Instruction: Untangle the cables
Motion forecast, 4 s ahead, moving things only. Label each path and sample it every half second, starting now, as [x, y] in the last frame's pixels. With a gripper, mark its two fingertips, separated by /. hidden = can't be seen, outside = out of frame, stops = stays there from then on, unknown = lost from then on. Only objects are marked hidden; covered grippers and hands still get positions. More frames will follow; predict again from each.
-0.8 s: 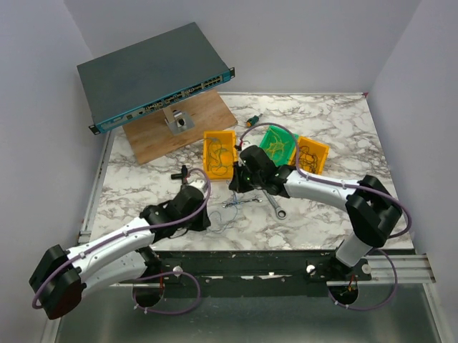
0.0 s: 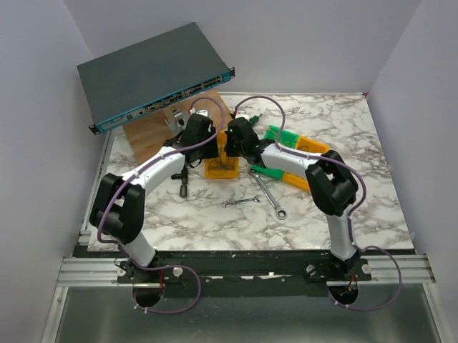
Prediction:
green bin with yellow cables: [275, 152] [274, 151] [273, 151] [273, 150] [274, 142] [275, 133] stops
orange bin with black cables: [306, 164] [307, 164] [307, 164] [308, 164] [307, 150] [306, 137] stops
robot's left gripper: [208, 152]/[217, 151] [193, 145]/[210, 144] [175, 167]/[198, 166] [178, 179]/[200, 179] [187, 190]/[207, 188] [161, 169]/[183, 165] [145, 172]/[170, 171] [138, 153]/[160, 152] [142, 151]/[167, 152]
robot's right gripper: [226, 149]/[226, 149] [219, 148]/[225, 147] [231, 142]/[252, 139] [264, 170]/[284, 169] [273, 176]/[291, 181] [278, 144]/[295, 148] [303, 165]/[327, 168] [311, 163]/[334, 167] [313, 156]/[337, 162]

